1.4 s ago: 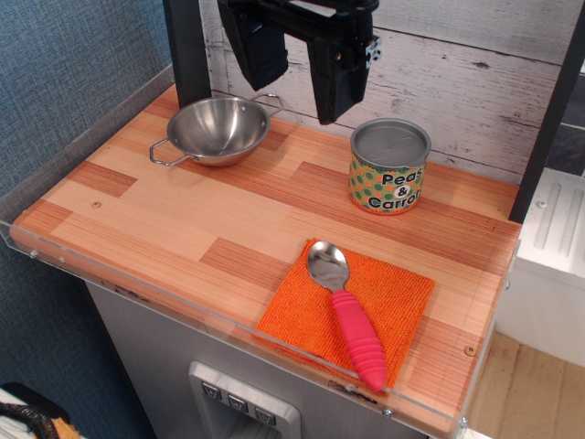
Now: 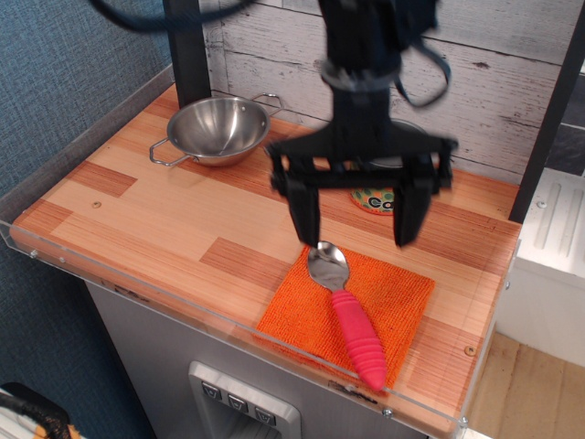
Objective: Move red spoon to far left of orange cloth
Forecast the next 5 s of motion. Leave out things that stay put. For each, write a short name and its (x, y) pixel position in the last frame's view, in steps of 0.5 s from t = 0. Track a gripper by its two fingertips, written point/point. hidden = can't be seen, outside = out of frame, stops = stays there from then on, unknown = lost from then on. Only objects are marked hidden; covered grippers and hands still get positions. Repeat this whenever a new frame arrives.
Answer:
spoon with red handle: (348, 316) (348, 316) (348, 316) (348, 316) (348, 316) (345, 317) (324, 273) (266, 227) (173, 200) (135, 198) (127, 208)
black robot gripper: (311, 246)/(404, 246) (294, 300)/(381, 291) (294, 321)/(377, 309) (300, 331)/(377, 320) (313, 337)/(377, 328) (323, 333)/(367, 328) (303, 289)/(346, 284) (246, 240)/(287, 241) (155, 207)/(194, 212) (117, 214)/(157, 209) (112, 225)/(149, 214)

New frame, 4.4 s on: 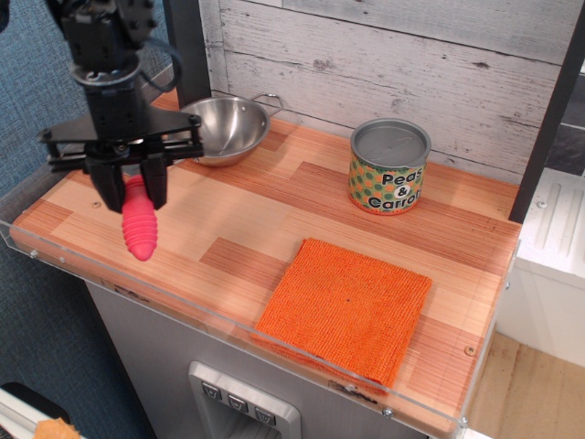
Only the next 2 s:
spoon with red handle: (136, 197) (129, 206) (130, 220) (132, 226) (132, 226)
black robot gripper: (118, 212)/(158, 209) (113, 223)/(151, 213) (120, 237)/(154, 226) (109, 243)/(156, 225) (91, 225)/(156, 200)

